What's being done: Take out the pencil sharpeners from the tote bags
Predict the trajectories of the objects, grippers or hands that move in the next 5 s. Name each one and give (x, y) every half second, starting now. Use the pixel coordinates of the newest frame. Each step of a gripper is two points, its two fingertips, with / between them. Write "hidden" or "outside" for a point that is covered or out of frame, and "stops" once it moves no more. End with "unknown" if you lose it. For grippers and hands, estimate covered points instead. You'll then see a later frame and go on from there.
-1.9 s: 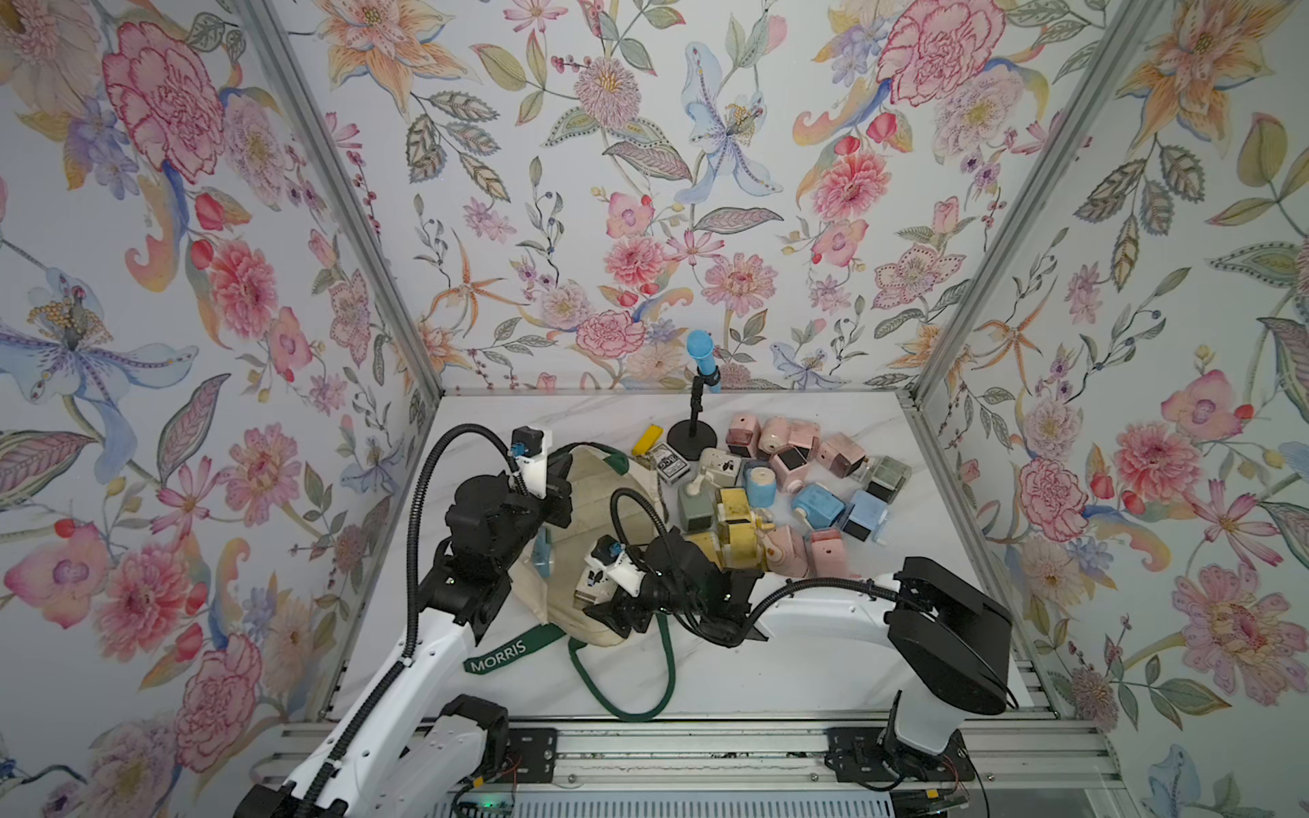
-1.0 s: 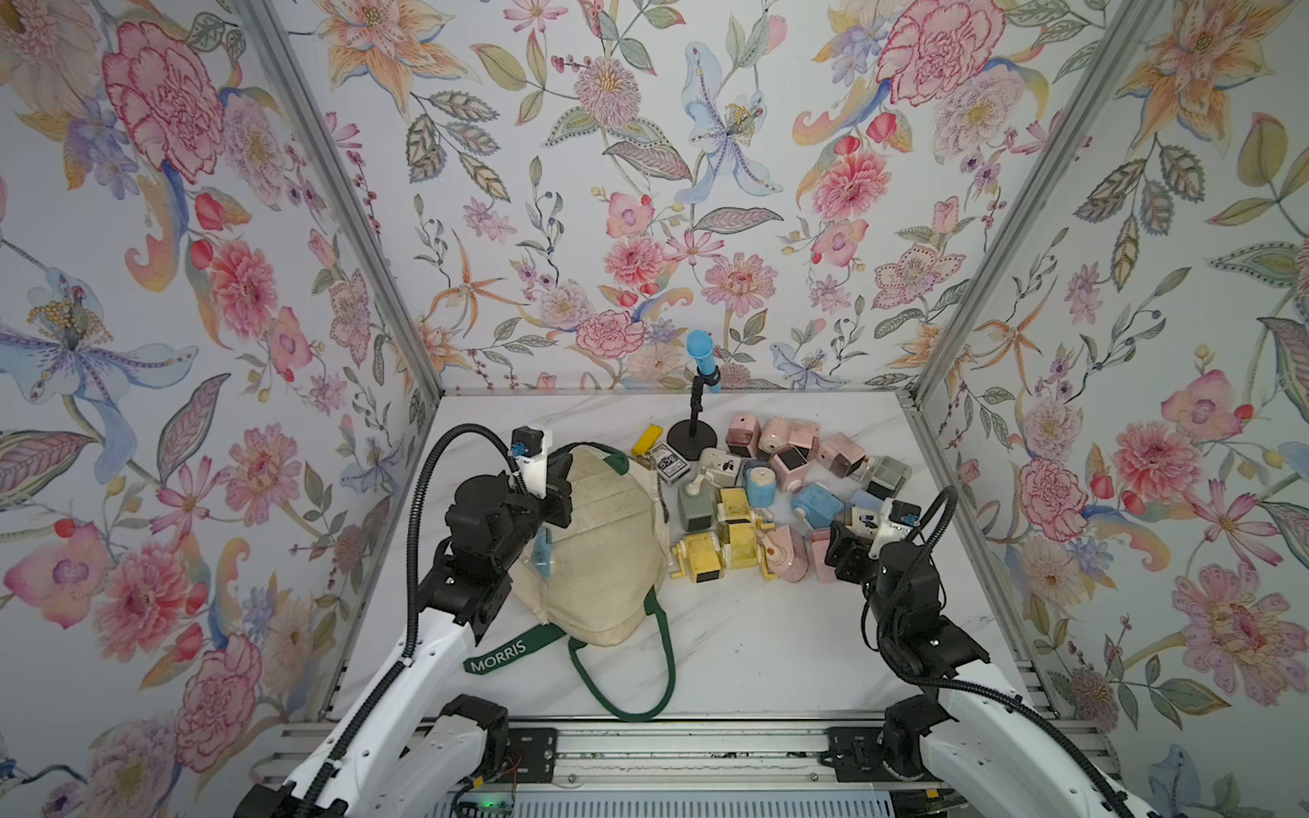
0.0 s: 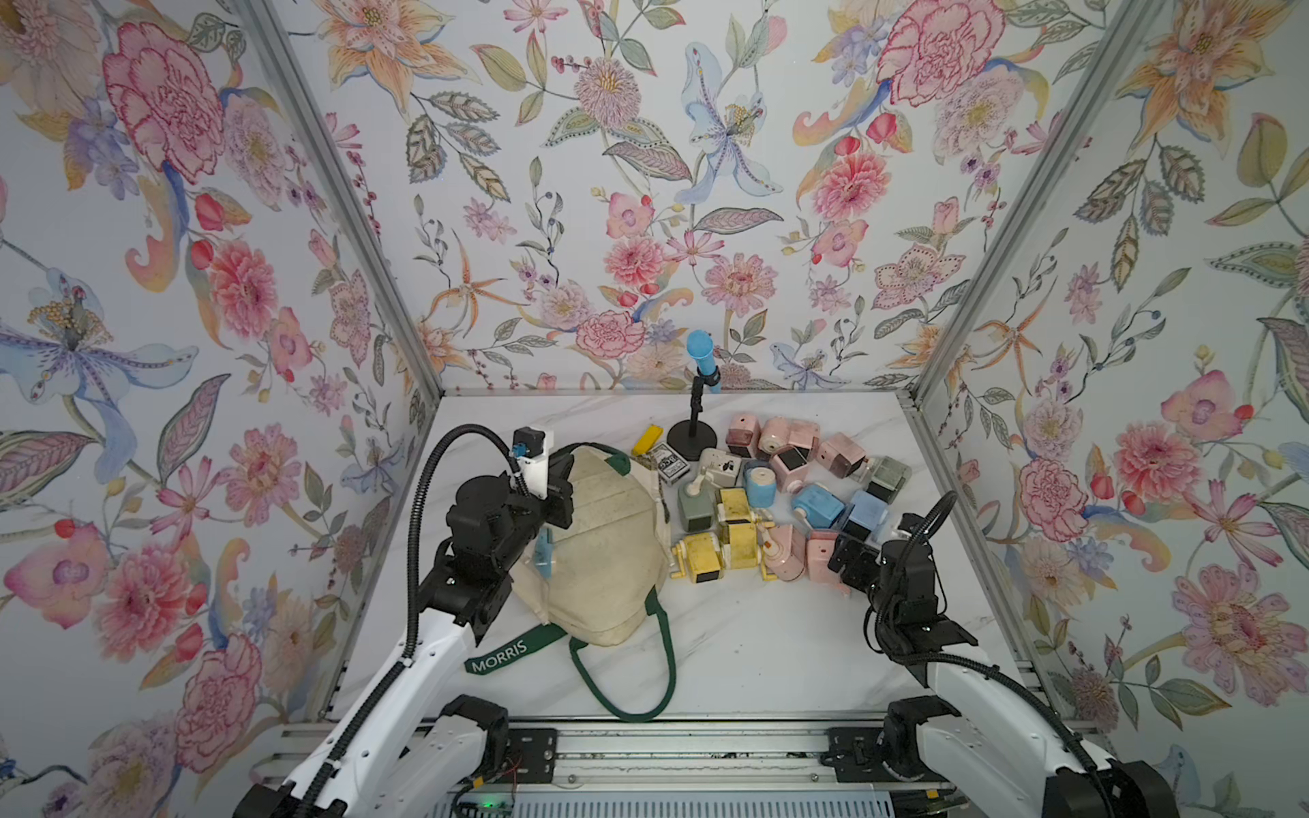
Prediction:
cream tote bag with green handles: (587, 552) (588, 552) (590, 552) (591, 550) (593, 548) (593, 546) (593, 544) (594, 541) (593, 532) (582, 502) (567, 468)
blue pencil sharpener: (540, 552) (541, 555) (542, 558) (540, 562) hidden hidden (554, 548) (561, 559) (583, 570) (655, 566) (716, 556)
robot's left gripper: (572, 458)/(573, 458) (571, 460)/(573, 460) (574, 468)/(576, 469) (576, 471)/(578, 471) (582, 470)/(584, 471) (586, 471)/(587, 471) (587, 471)/(588, 472) (586, 471)/(587, 471) (578, 462)/(580, 462) (568, 428)/(569, 428) (536, 397)/(537, 396)
robot's right gripper: (838, 538)/(884, 559) (683, 581)/(717, 542) (570, 614)/(592, 570) (541, 598)/(566, 553) (519, 578)/(549, 537) (525, 557)/(559, 523) (543, 553)/(567, 525) (541, 566)/(561, 537) (562, 590)/(580, 554) (621, 592)/(639, 549) (692, 573)/(717, 540)

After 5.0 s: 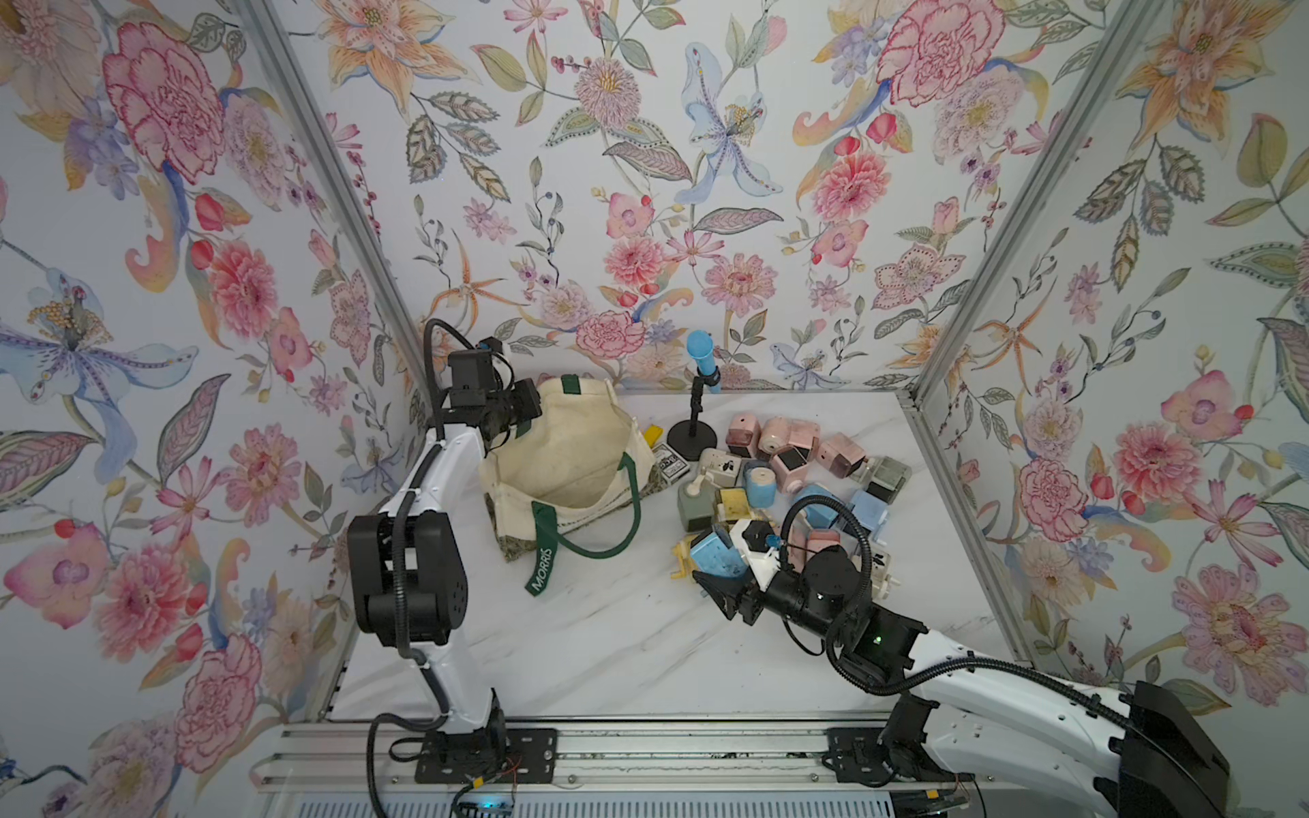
blue pencil sharpener: (716, 556) (724, 551) (723, 553) (723, 558) (730, 574) (741, 598) (753, 601) stops
robot's left gripper: (533, 396)/(537, 395) (490, 403)/(526, 386) (466, 371)/(509, 354) (476, 368)/(520, 356) (456, 452)/(513, 453) (466, 521)/(519, 511) (523, 551)/(566, 544) (523, 576)/(557, 569) (488, 527)/(530, 519) (458, 518)/(512, 512) (455, 517)/(511, 512)
robot's right gripper: (695, 572)/(721, 539) (705, 565)/(733, 539) (704, 566)/(732, 540) (702, 574)/(729, 549) (717, 599)/(746, 581) (720, 610)/(763, 593) (743, 579)/(790, 563) (752, 582)/(799, 567) (773, 572)/(824, 564) (839, 543)/(895, 552) (842, 555)/(898, 560)

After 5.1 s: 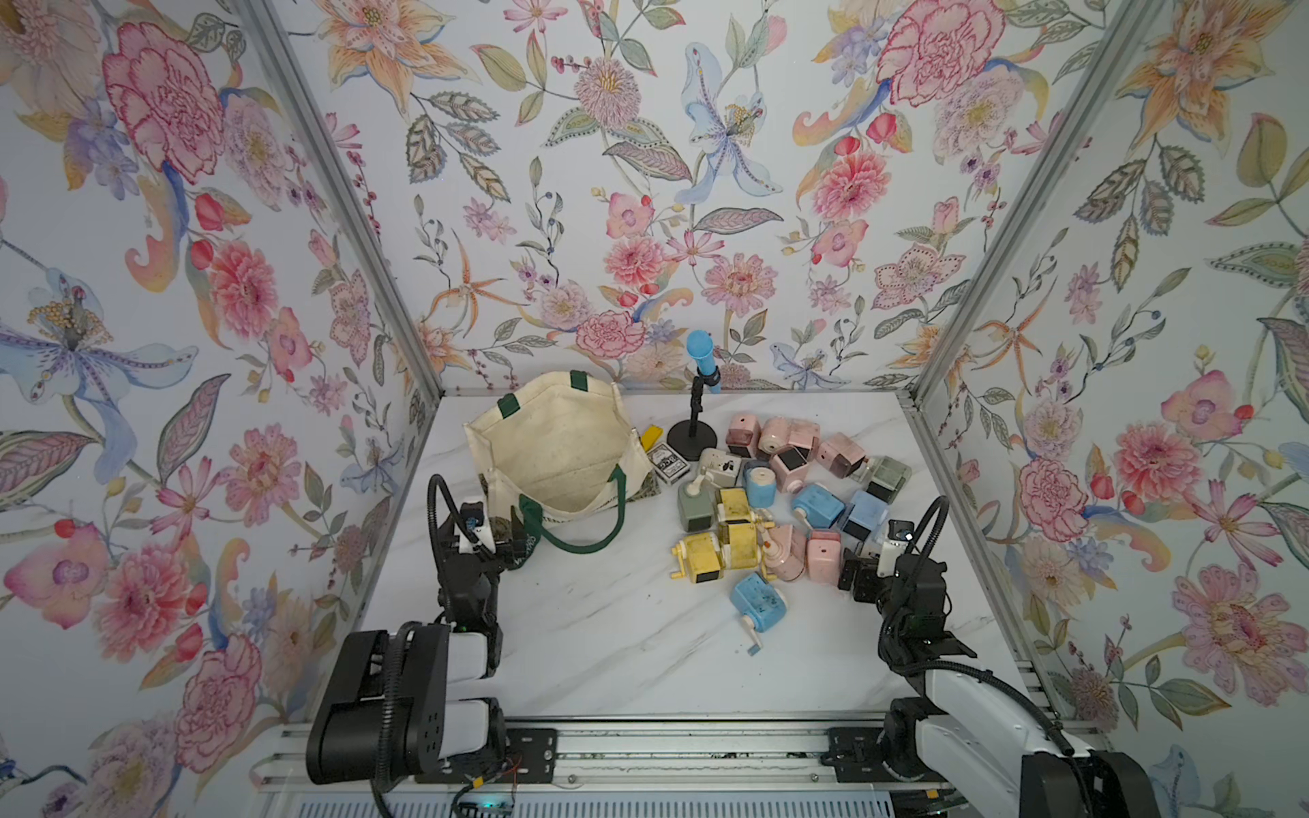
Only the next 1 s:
robot's right gripper: (846, 552)/(901, 558) (845, 522)/(900, 526) (837, 496)/(890, 499)

